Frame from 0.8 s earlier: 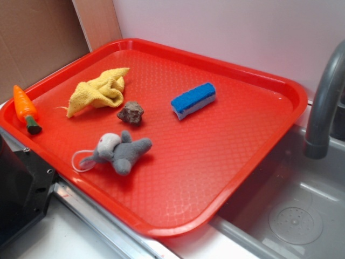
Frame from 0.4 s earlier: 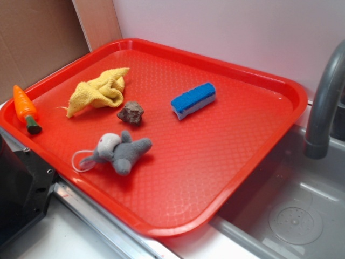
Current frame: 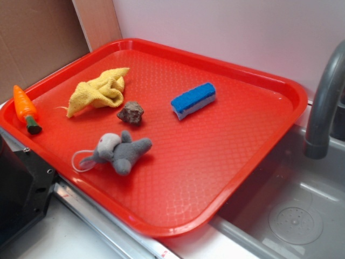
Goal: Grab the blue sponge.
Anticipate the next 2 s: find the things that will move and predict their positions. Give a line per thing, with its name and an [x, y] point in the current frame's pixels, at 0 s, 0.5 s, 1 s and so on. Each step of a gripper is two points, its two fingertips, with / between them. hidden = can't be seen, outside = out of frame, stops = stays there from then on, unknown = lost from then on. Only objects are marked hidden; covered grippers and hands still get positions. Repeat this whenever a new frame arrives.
blue sponge: [193, 101] [193, 101] [192, 100] [191, 100] [179, 103]
robot's right gripper: outside [132, 24]/[166, 34] [179, 73]/[205, 88] [199, 95]/[220, 111] [189, 100]/[205, 111]

